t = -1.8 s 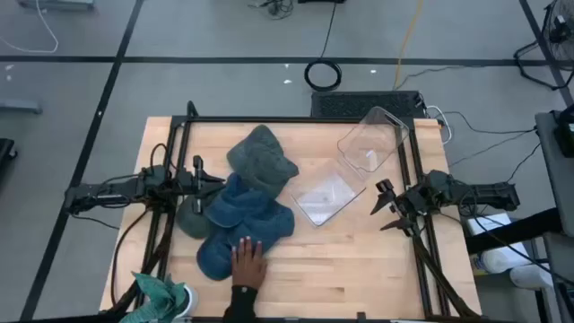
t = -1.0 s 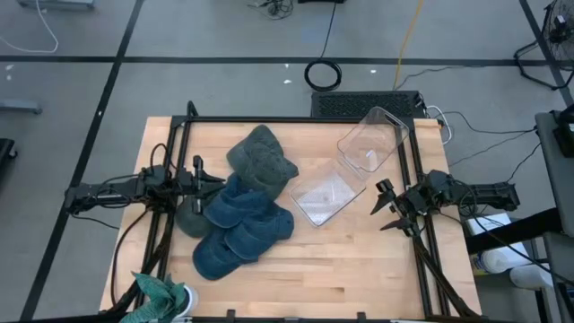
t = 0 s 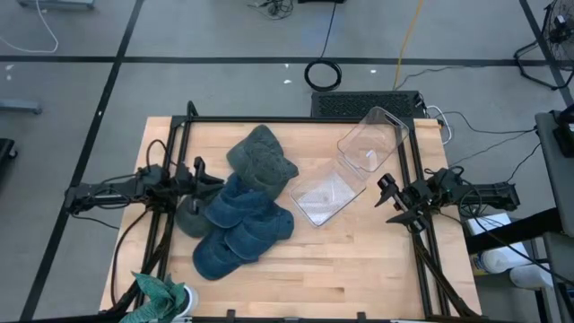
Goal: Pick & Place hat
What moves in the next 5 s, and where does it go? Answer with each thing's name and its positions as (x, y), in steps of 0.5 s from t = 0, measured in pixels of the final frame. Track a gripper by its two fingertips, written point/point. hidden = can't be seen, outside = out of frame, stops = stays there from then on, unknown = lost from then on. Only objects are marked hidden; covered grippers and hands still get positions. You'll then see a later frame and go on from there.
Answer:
blue baseball cap: (236, 201) (236, 201) (236, 201) (236, 201) (236, 201) (236, 201) (237, 198) (238, 193) (240, 188) (255, 172) (274, 166)
robot's left gripper: (224, 182)/(223, 188) (225, 187)/(224, 192) (232, 183)/(233, 191) (258, 172)/(259, 184) (257, 163)/(260, 175) (226, 189)/(228, 200) (228, 191)/(230, 202) (231, 195)/(232, 202) (232, 190)/(232, 190) (248, 179)/(248, 179) (275, 181)/(275, 181)
robot's right gripper: (384, 221)/(374, 207) (379, 217)/(370, 204) (377, 212)/(368, 198) (377, 212)/(368, 199) (377, 212)/(368, 199) (377, 212)/(368, 199) (377, 212)/(368, 199) (377, 212)/(368, 199) (376, 210)/(368, 197) (360, 189)/(358, 179) (327, 177)/(328, 168)

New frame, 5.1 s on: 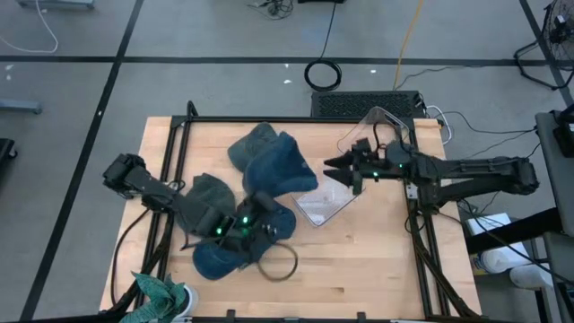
blue baseball cap: (278, 168) (282, 183) (283, 180) (284, 180) (286, 181) (300, 179) (318, 163) (366, 133) (371, 134) (367, 139) (367, 142)
robot's left gripper: (276, 187)/(276, 187) (277, 201)/(277, 201) (281, 195)/(281, 195) (280, 197)/(280, 197) (280, 196)/(280, 196) (285, 197)/(285, 199) (289, 204)/(289, 206) (290, 205)/(290, 207) (291, 198)/(291, 200) stops
robot's right gripper: (323, 171)/(324, 163) (310, 179)/(305, 172) (305, 182)/(302, 175) (300, 180)/(301, 172) (297, 180)/(297, 179) (302, 179)/(302, 179) (319, 153)/(319, 153) (366, 115)/(367, 115) (374, 117)/(375, 117) (361, 127)/(361, 127) (361, 134)/(361, 133)

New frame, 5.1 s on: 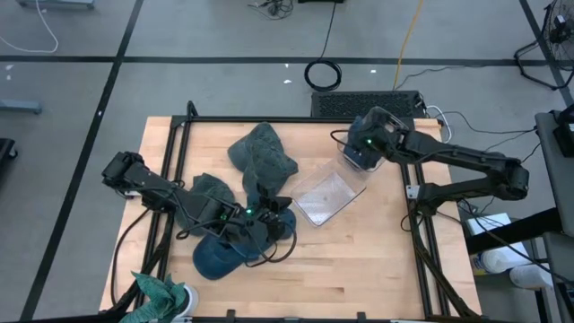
robot's left gripper: (291, 198)/(291, 200) (291, 198)/(291, 200) (291, 198)/(291, 200) (291, 198)/(291, 200) (291, 198)/(291, 200) (291, 197)/(291, 199) (290, 195)/(290, 197) (280, 205)/(281, 214) (257, 208)/(262, 225) (253, 212)/(260, 227) (246, 216)/(253, 230)
robot's right gripper: (364, 133)/(364, 132) (372, 127)/(377, 115) (367, 125)/(376, 111) (372, 138)/(372, 138) (369, 139)/(369, 139) (367, 147)/(367, 147) (357, 134)/(357, 134) (380, 194)/(377, 191) (386, 220)/(372, 198) (358, 223)/(349, 201) (358, 219)/(352, 196)

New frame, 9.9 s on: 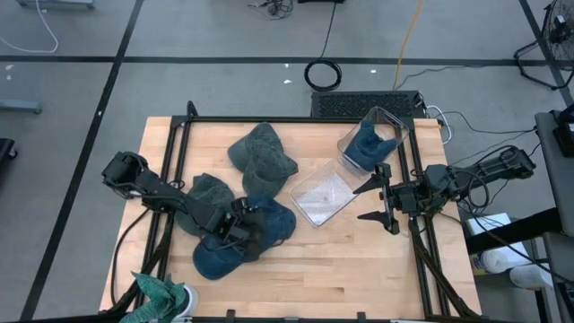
robot's left gripper: (258, 219)/(262, 234) (259, 218)/(262, 232) (259, 218)/(262, 232) (259, 224)/(260, 228) (260, 225)/(260, 227) (260, 226)/(260, 227) (260, 226)/(260, 227) (260, 224)/(260, 225) (264, 227)/(264, 228) (264, 221)/(264, 221) (268, 219)/(268, 219)
robot's right gripper: (358, 217)/(354, 194) (358, 217)/(354, 194) (358, 217)/(354, 194) (358, 217)/(354, 194) (358, 217)/(354, 194) (358, 217)/(354, 194) (358, 217)/(354, 194) (360, 214)/(358, 190) (360, 214)/(357, 190) (360, 214)/(357, 190) (347, 209)/(345, 186)

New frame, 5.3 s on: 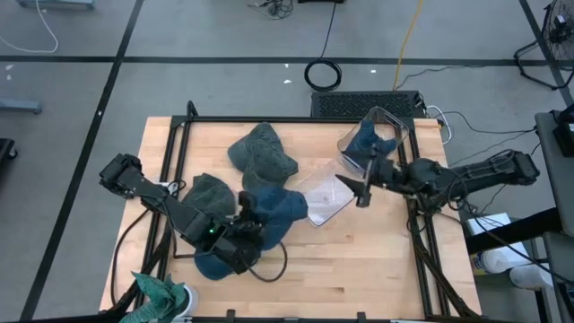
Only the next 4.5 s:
blue baseball cap: (272, 215) (266, 178) (269, 177) (272, 178) (276, 181) (278, 181) (277, 181) (275, 180) (277, 182) (284, 185)
robot's left gripper: (269, 216)/(269, 216) (267, 184)/(267, 184) (270, 187)/(270, 187) (277, 186)/(277, 186) stops
robot's right gripper: (335, 174)/(340, 153) (319, 163)/(320, 149) (311, 159)/(308, 152) (298, 160)/(296, 155) (288, 172)/(284, 168) (307, 182)/(298, 181) (317, 155)/(319, 155) (299, 173)/(301, 172) (293, 177)/(291, 177) (296, 182)/(296, 181)

